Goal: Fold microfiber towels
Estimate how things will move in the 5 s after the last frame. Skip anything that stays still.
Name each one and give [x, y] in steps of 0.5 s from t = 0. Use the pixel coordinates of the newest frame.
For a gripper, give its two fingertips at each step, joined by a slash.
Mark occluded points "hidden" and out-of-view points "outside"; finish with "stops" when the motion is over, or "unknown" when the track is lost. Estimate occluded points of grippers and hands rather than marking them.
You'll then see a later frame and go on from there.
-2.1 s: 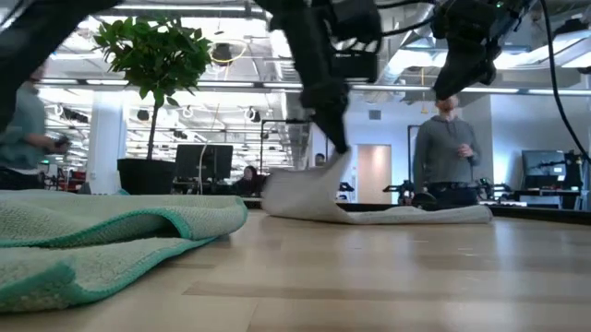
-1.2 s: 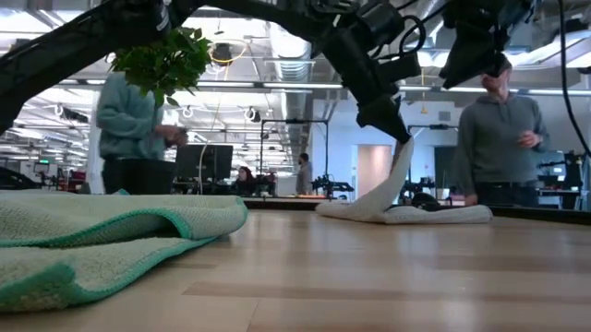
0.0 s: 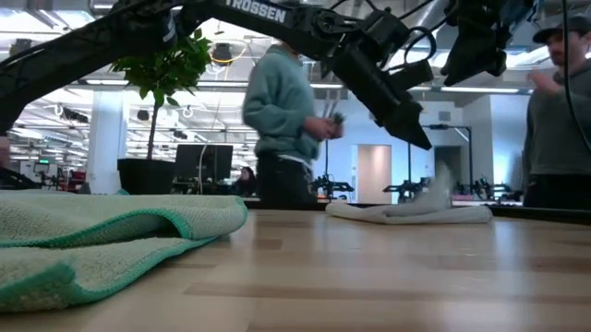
white microfiber towel: [416, 208] [413, 213] [413, 213] [413, 213] [413, 213] [413, 213] [412, 213] [417, 208] [464, 184] [533, 158] [564, 174]
robot's left gripper: [426, 143]/[429, 146] [415, 113]/[420, 115] [375, 22]/[380, 16] outside outside outside outside outside outside outside outside
robot's right gripper: [442, 74]/[446, 85] [453, 79]/[455, 89] [478, 92]/[462, 99] [478, 133]/[458, 136] [460, 193]/[438, 191] [451, 218]/[430, 213] [446, 227]/[433, 222] [441, 220]/[440, 219] [475, 151]/[475, 151] [585, 63]/[585, 64] outside

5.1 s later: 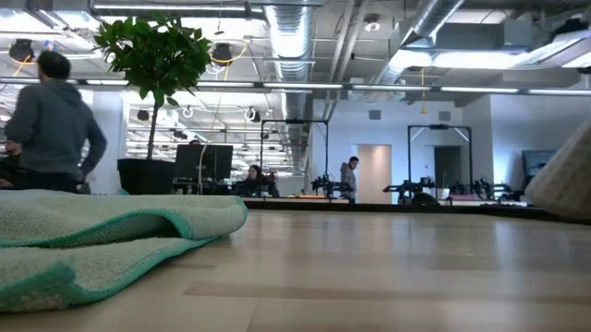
white microfiber towel: [571, 177] [575, 148] hidden hidden hidden hidden hidden hidden hidden hidden hidden
green microfiber towel: [92, 241] [92, 241] [92, 241] [92, 241] [92, 241] [92, 241] [92, 241] [92, 241] [92, 241] [123, 229] [174, 209]
robot's left gripper: outside outside outside outside outside outside [35, 56]/outside [141, 207]/[127, 206] [147, 222]/[138, 227] [149, 228]/[149, 228] [286, 111]/[287, 111]

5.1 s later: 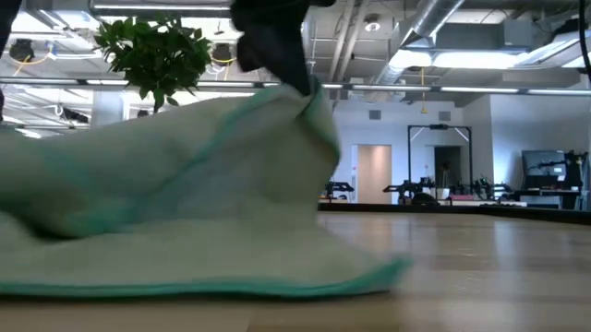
green microfiber towel: [185, 205] [271, 190] [308, 183] [313, 169] [320, 155] [324, 155] [327, 155] [362, 149] [396, 132] [359, 105] [305, 74]
robot's left gripper: [308, 94]/[308, 94] [339, 62]/[339, 62] [337, 66]/[337, 66] [344, 10]/[344, 10] outside outside outside outside outside outside outside
robot's right gripper: outside outside outside [396, 37]/[393, 35] [378, 34]/[378, 33] [386, 6]/[387, 4] [388, 2]/outside [386, 12]/[387, 9] outside outside outside

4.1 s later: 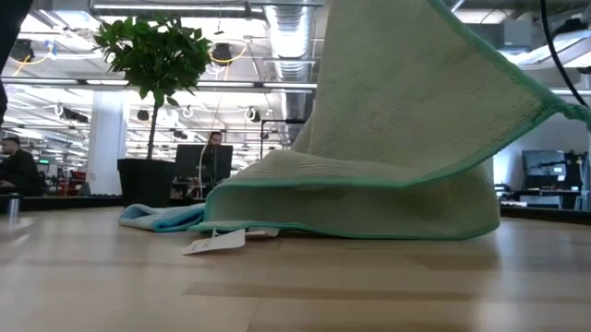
green microfiber towel: [402, 129] [348, 98] [294, 68] [240, 37] [249, 44] [248, 56] [245, 63] [248, 65] [267, 60] [265, 60] [283, 86]

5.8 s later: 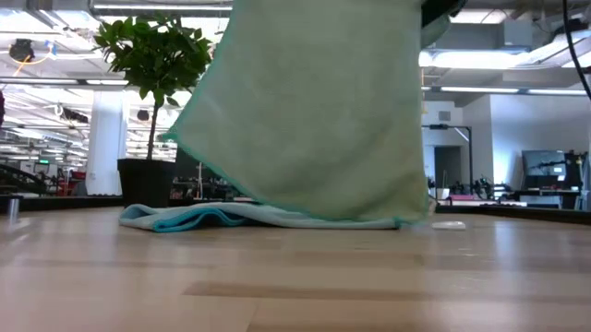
green microfiber towel: [314, 109] [325, 115] [335, 121] [348, 128] [360, 137] [358, 147] [352, 158] [341, 169] [331, 180] stops
robot's left gripper: outside [261, 9]/[261, 9] [252, 29]/[252, 29] [235, 65]/[235, 65] [217, 83]/[217, 83] [211, 88]/[211, 88] [219, 92]/[219, 92] [223, 123]/[223, 123] [224, 160]/[224, 160] [228, 159]/[228, 159] [217, 157]/[217, 157]
robot's right gripper: [414, 29]/[414, 29] [404, 36]/[404, 36] [440, 69]/[440, 69] [477, 85]/[476, 85] [511, 98]/[510, 99] [503, 133]/[503, 134] [478, 139]/[478, 139] [439, 145]/[439, 145] [414, 146]/[414, 146] [422, 152]/[422, 152] [409, 148]/[410, 148]

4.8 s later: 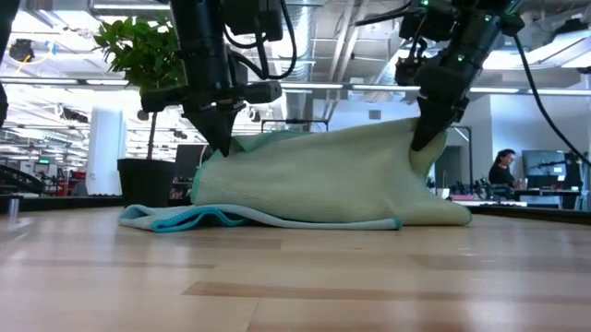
green microfiber towel: [331, 180] [327, 178] [330, 194] [332, 209] [332, 209] [332, 209] [332, 210] [332, 210] [332, 211] [337, 209] [347, 203]
robot's left gripper: [221, 158]/[221, 158] [214, 158]/[216, 158] [206, 160]/[221, 161] [220, 165]/[235, 164] [233, 158]/[238, 158] [227, 185]/[224, 190] [235, 190]/[232, 197] [221, 200]/[217, 207] [220, 203]/[217, 207] [216, 201]/[216, 201] [262, 160]/[262, 160]
robot's right gripper: [415, 149]/[415, 149] [405, 146]/[405, 147] [403, 145]/[405, 146] [401, 144]/[407, 148] [401, 144]/[407, 148] [402, 144]/[408, 148] [403, 143]/[408, 149] [402, 143]/[408, 148] [402, 143]/[407, 148] [402, 143]/[407, 148] [404, 138]/[409, 143]

